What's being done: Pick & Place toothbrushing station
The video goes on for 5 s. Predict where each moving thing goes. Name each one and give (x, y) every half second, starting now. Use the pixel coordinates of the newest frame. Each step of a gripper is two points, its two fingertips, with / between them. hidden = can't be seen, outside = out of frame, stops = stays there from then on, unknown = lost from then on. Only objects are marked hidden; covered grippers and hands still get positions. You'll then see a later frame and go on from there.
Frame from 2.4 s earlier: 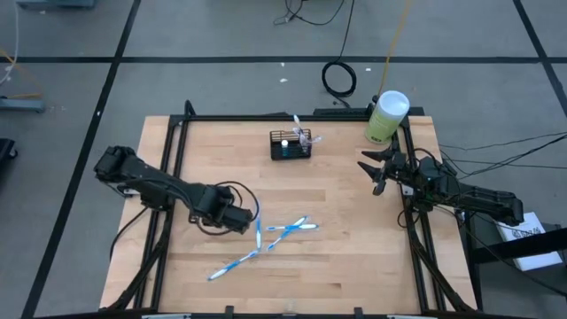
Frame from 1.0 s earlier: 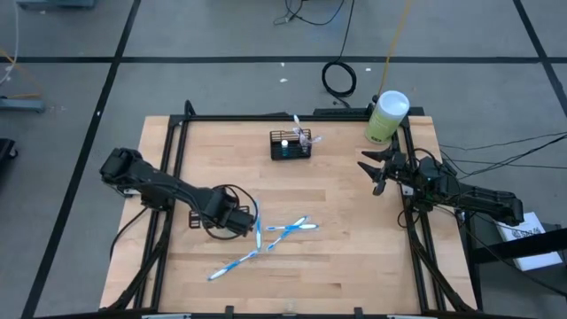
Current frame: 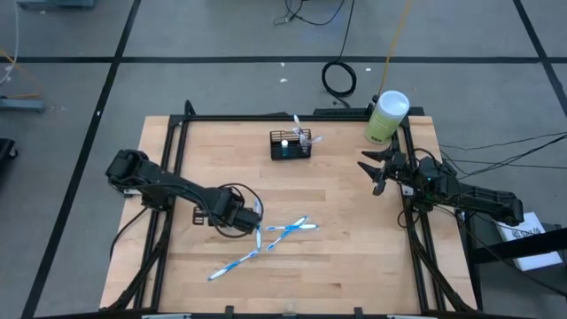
robot's left gripper: (219, 220)/(226, 220) (233, 217)/(238, 218) (259, 175)/(264, 177) (263, 125)/(267, 129) (276, 119)/(278, 124) (284, 126)/(285, 131) (288, 126)/(288, 131) (290, 139)/(290, 143) (294, 142)/(294, 149) (292, 137)/(292, 145) (279, 145)/(280, 153)

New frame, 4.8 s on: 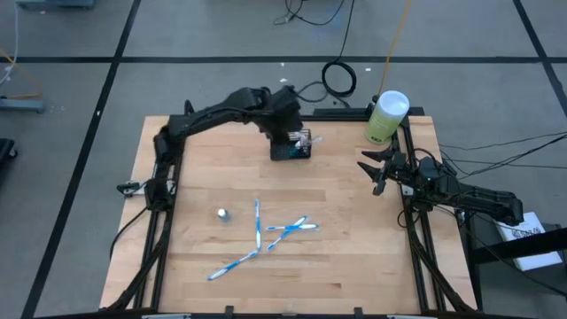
small teal mouthwash bottle: (223, 215) (223, 215) hidden hidden hidden hidden (221, 223) hidden (231, 220) (236, 219) (236, 221)
robot's left gripper: (288, 138)/(289, 146) (253, 163)/(258, 171) (227, 204)/(233, 210) (218, 206)/(223, 213) (218, 208)/(223, 215) (221, 209)/(225, 216) (215, 213)/(224, 214) (205, 219)/(213, 217) (214, 212)/(222, 213) (235, 213)/(242, 216) (223, 214)/(234, 219)

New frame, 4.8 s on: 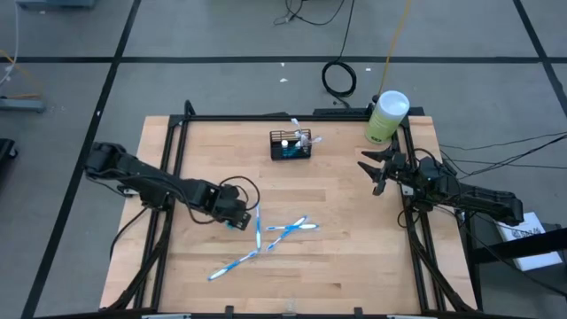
small teal mouthwash bottle: (236, 221) hidden hidden (255, 198) (266, 183) (283, 175) (299, 167) (300, 165) (299, 161) (298, 155) (298, 151)
robot's left gripper: (231, 216)/(238, 219) (227, 215)/(240, 222) (227, 220)/(236, 227) (237, 209)/(242, 214) (274, 182)/(276, 190) (297, 169)/(296, 178) (302, 167)/(301, 174) (302, 165)/(302, 173) (301, 161)/(302, 169) (296, 148)/(299, 156) (297, 147)/(300, 155)
robot's right gripper: (359, 162)/(362, 153) (359, 162)/(362, 153) (359, 162)/(362, 153) (359, 162)/(362, 153) (359, 162)/(362, 153) (359, 161)/(363, 152) (361, 156)/(364, 149) (333, 176)/(335, 160) (298, 174)/(302, 156) (292, 157)/(300, 143) (294, 151)/(298, 145)

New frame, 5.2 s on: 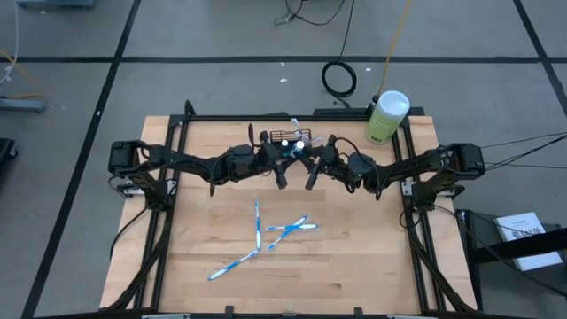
small teal mouthwash bottle: (298, 150) (297, 152) (297, 167) (301, 184) (301, 185) (302, 185) (303, 185) (302, 183) (296, 161) (291, 134) (293, 136)
robot's left gripper: (297, 147)/(300, 156) (295, 157)/(301, 168) (290, 172)/(293, 184) (297, 171)/(298, 185) (303, 179)/(301, 193) (304, 171)/(303, 185) (308, 176)/(307, 188) (307, 179)/(306, 185) (298, 145)/(299, 151) (293, 125)/(295, 130) (296, 129)/(298, 134)
robot's right gripper: (295, 150)/(297, 146) (295, 151)/(297, 147) (295, 171)/(295, 166) (299, 189)/(299, 185) (299, 190)/(298, 185) (299, 191)/(299, 186) (299, 191)/(299, 187) (300, 191)/(299, 187) (306, 188)/(305, 177) (315, 173)/(316, 162) (315, 174)/(316, 162)

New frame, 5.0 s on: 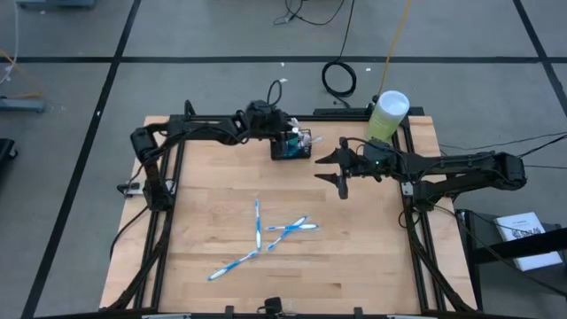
small teal mouthwash bottle: (293, 136) (294, 141) (293, 145) stops
blue and white toothbrush: (258, 225) (258, 225) (258, 225) (258, 225) (258, 225) (258, 225) (258, 225) (258, 225) (258, 225) (252, 222) (247, 218)
robot's left gripper: (296, 129)/(298, 134) (296, 134)/(298, 140) (293, 126)/(299, 139) (276, 114)/(281, 130) (247, 148)/(249, 164) (224, 152)/(227, 168) (244, 179)/(245, 192) (246, 192)/(256, 198) (249, 197)/(260, 204) (249, 200)/(261, 207) (253, 200)/(257, 202)
robot's right gripper: (315, 174)/(316, 162) (315, 174)/(316, 162) (315, 174)/(316, 162) (315, 174)/(316, 162) (317, 184)/(316, 173) (311, 208)/(309, 196) (306, 216)/(304, 205) (307, 199)/(306, 187) (310, 192)/(309, 181) stops

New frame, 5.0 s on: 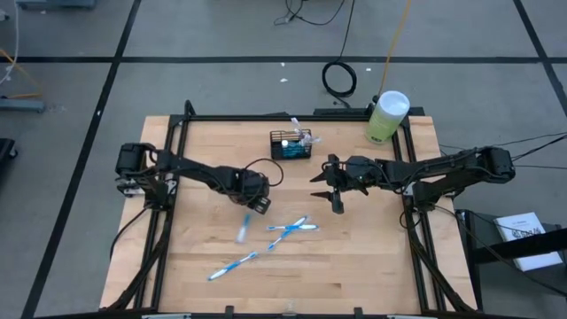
blue and white toothbrush: (247, 218) (255, 194) (254, 135) (267, 115) (274, 123) (278, 128) stops
robot's left gripper: (253, 200)/(257, 202) (265, 179)/(266, 179) (270, 119)/(270, 119) (267, 102)/(267, 102) (274, 110)/(275, 110) (273, 108)/(278, 115) (272, 109)/(279, 120) (268, 110)/(275, 121) (257, 174)/(258, 188) (253, 231)/(253, 247) (255, 246)/(255, 262)

